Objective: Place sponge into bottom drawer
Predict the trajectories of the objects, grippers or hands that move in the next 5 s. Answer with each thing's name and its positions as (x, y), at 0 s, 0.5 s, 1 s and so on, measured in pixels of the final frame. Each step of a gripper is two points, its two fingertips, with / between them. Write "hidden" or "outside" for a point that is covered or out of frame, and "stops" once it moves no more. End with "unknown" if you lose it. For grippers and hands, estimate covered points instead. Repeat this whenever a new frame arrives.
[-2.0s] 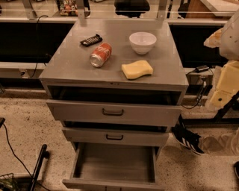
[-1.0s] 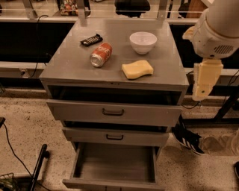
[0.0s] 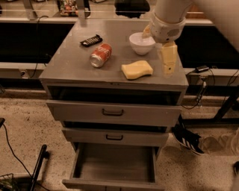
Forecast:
yellow and green sponge: (137, 70) (137, 70) (137, 70) (136, 71) (135, 73) (137, 68) (141, 54) (149, 59) (149, 76) (146, 92) (142, 107)
robot gripper with yellow fingers: (167, 76)/(143, 37) (159, 79)/(138, 44) (156, 85)/(138, 53) (148, 84)/(137, 62) (143, 83)/(136, 67) (144, 75)/(139, 62) (147, 62)/(145, 49) (154, 68)/(152, 54) (153, 85)/(152, 71) (149, 101)/(149, 87) (144, 116)/(146, 104)

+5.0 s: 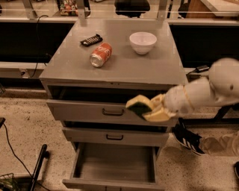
yellow and green sponge: (142, 107) (138, 125) (136, 129) (138, 139) (142, 143) (140, 145) (138, 147) (137, 148) (136, 150) (132, 154) (130, 157)
robot gripper with yellow fingers: (144, 116)/(146, 104) (139, 134)/(142, 121) (137, 137)/(140, 125) (139, 147)/(142, 135) (143, 150)/(146, 138) (142, 152)/(144, 140) (140, 154)/(141, 142) (139, 156)/(140, 144) (138, 157)/(139, 146) (134, 161)/(135, 150) (132, 165)/(133, 154)

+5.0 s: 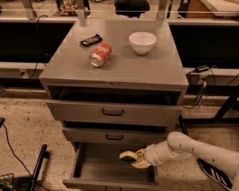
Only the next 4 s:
yellow and green sponge: (130, 157) (132, 158) (132, 157) (131, 158) (129, 158) (129, 159) (129, 160) (124, 167) (119, 174)
robot gripper with yellow fingers: (132, 165)/(133, 154) (133, 165)/(135, 154) (133, 164)/(135, 154) (131, 164)/(134, 155) (130, 164)/(133, 155) (129, 165)/(133, 156) (129, 166)/(132, 157) (129, 174)/(134, 154) (130, 181)/(135, 150)

